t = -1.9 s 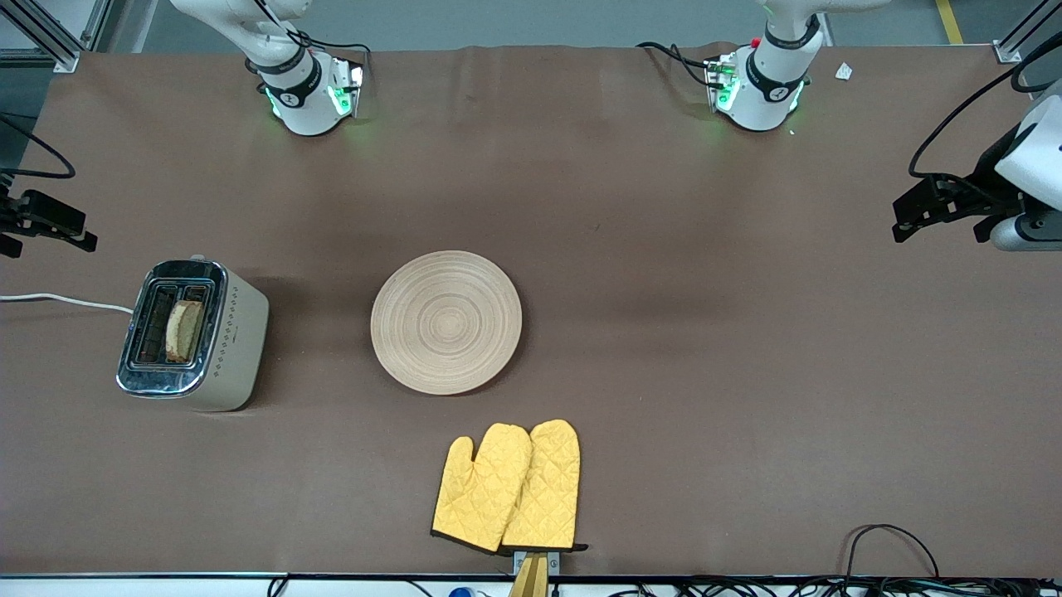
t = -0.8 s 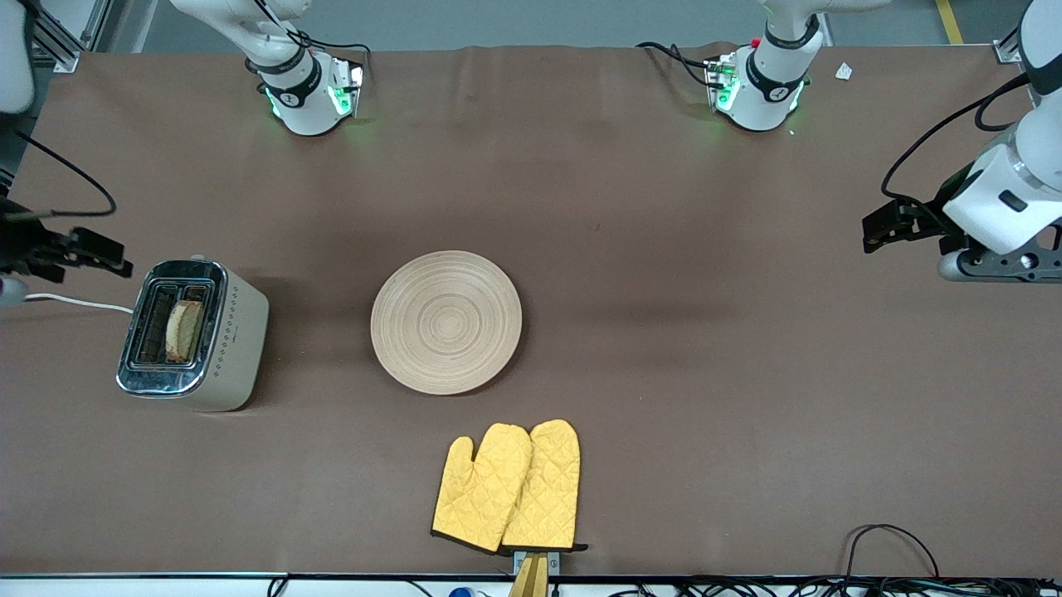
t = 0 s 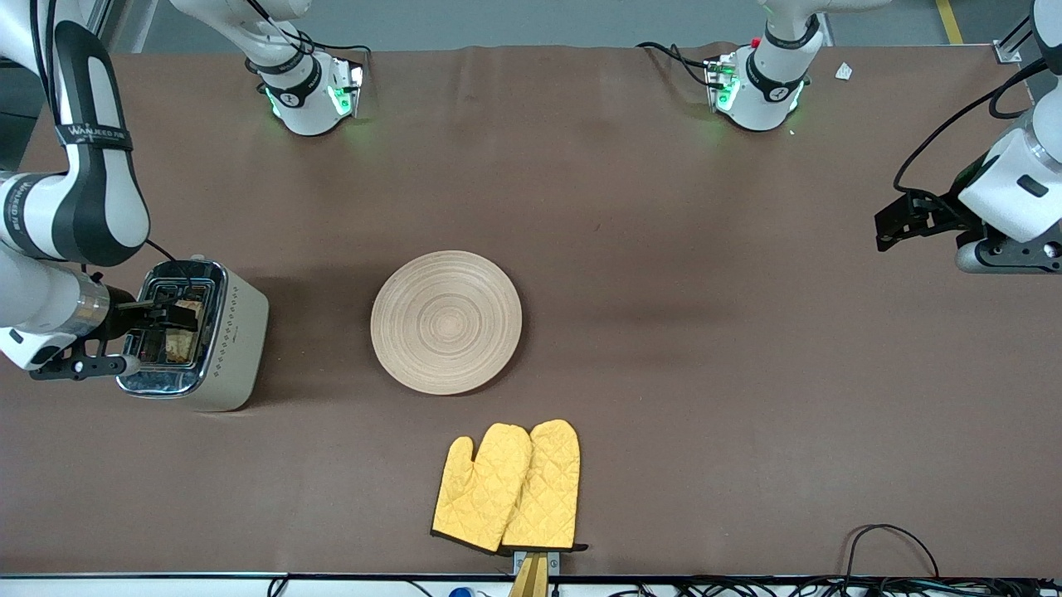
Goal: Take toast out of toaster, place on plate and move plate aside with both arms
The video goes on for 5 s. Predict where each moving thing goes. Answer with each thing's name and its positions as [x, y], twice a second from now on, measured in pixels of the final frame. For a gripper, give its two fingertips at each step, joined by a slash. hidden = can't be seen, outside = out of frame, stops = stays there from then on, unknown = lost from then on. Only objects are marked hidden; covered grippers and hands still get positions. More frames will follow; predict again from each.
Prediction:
slice of toast: [184, 332] [184, 332] [181, 333] [178, 334] [232, 334] [366, 330] [442, 329] [418, 332] [398, 334] [409, 325] [412, 323]
robot's left gripper: [881, 245]/[954, 246] [885, 245]/[959, 246] [885, 245]/[959, 246] [884, 245]/[959, 246] [885, 245]/[959, 246] [884, 245]/[958, 246] [884, 245]/[958, 246] [884, 245]/[958, 246] [884, 245]/[958, 246] [881, 244]/[955, 245] [773, 270]/[826, 278]
robot's right gripper: [138, 330]/[191, 326] [156, 325]/[196, 322] [174, 325]/[181, 325] [115, 316]/[122, 315] [231, 336]/[237, 335] [371, 321]/[376, 320] [454, 319]/[459, 319] [373, 340]/[377, 339] [373, 329]/[376, 327] [381, 318]/[387, 317] [344, 303]/[375, 304]

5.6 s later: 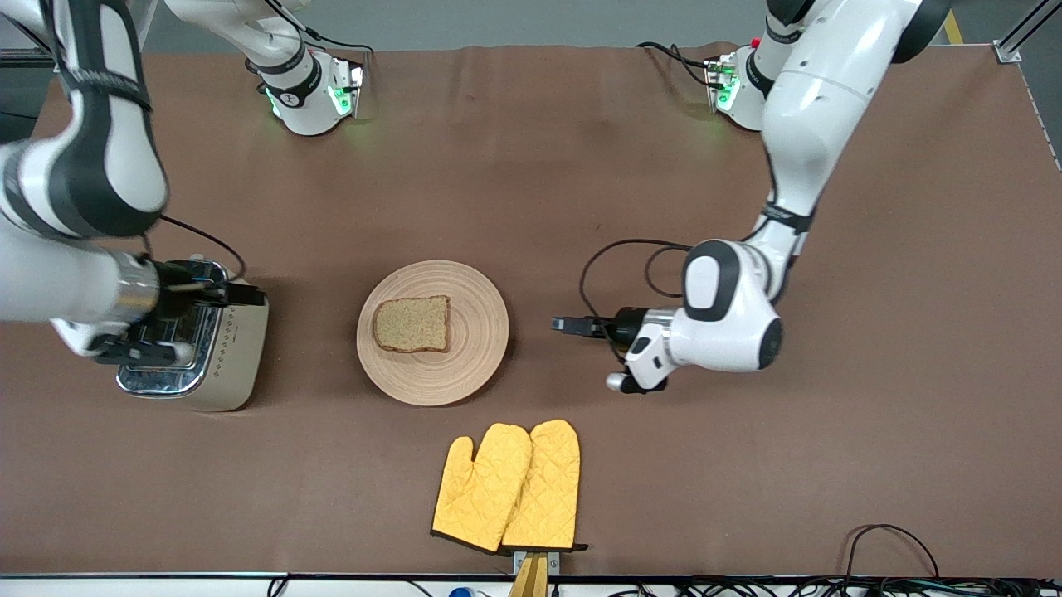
slice of toast: [412, 323] [412, 323] [412, 323] [413, 325] [484, 325] [599, 322] [672, 326] [737, 331] [739, 338] stops
round wooden plate: [433, 333] [433, 333] [433, 333] [433, 335] [503, 337] [621, 336] [697, 338] [764, 341] stops
robot's left gripper: [553, 323]/[585, 325] [486, 318]/[517, 321] [479, 319]/[506, 324] [488, 324]/[493, 325] [540, 341]/[543, 342] [750, 354]/[751, 356] [846, 343]/[846, 345] [824, 340]/[824, 341] [854, 342]/[855, 348] [928, 344]/[961, 363] [889, 303]/[954, 318]
robot's right gripper: [211, 298]/[260, 298] [44, 254]/[117, 257] outside/[73, 241] [9, 246]/[85, 244] [15, 237]/[90, 234] [23, 226]/[98, 221] [28, 221]/[101, 216] [26, 222]/[100, 218] [13, 221]/[87, 219] stops

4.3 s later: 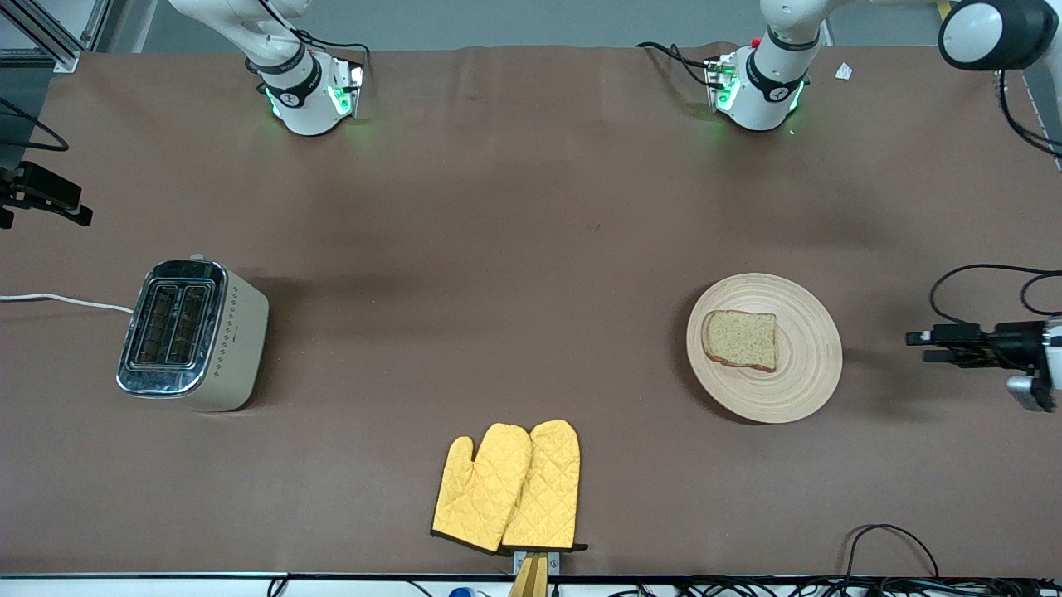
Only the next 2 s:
robot's left gripper: [905, 341]/[920, 355] [911, 331]/[968, 353] [876, 271]/[946, 282] [905, 230]/[977, 239] [900, 227]/[973, 238]

